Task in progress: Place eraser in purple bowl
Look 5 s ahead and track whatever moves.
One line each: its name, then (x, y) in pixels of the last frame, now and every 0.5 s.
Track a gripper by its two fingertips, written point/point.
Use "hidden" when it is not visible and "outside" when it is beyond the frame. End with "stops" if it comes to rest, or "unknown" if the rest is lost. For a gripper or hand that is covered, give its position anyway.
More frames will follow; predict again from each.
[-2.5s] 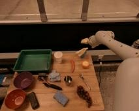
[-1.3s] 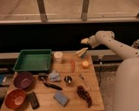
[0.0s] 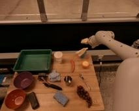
robot's right gripper: (81, 43)/(91, 47) (82, 42)/(92, 46) (75, 42)/(85, 44) (65, 48)/(75, 48) (56, 54)/(66, 52) (56, 54)/(67, 52) (50, 57)/(60, 54) (36, 67)/(46, 60) (32, 70)/(42, 62) (31, 75)/(41, 67) (35, 80)/(45, 72)

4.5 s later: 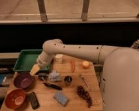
robot's right gripper: (31, 75)/(41, 67) (35, 80)/(45, 72) (35, 83)/(45, 75) (32, 87)/(42, 78) (28, 97)/(38, 87) (27, 100)/(39, 89) (27, 101)/(38, 90) (27, 102)/(38, 92) (27, 105)/(39, 95) (26, 108)/(39, 98) (27, 108)/(37, 100)

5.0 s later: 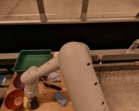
black eraser: (33, 101) (33, 101) (32, 102) (36, 96) (39, 90) (37, 83) (31, 75) (24, 71) (20, 71) (20, 75) (23, 80)
red bowl: (15, 100) (13, 101) (11, 102) stops
robot's right gripper: (27, 108)/(37, 100) (31, 104)/(34, 103) (31, 105)/(32, 104) (37, 97)/(38, 97) (41, 91)/(42, 90) (39, 84)/(40, 84) (33, 76)/(33, 75) (24, 72)/(25, 71) (20, 75)/(24, 71) (17, 81)/(25, 73) (17, 82)/(25, 73)

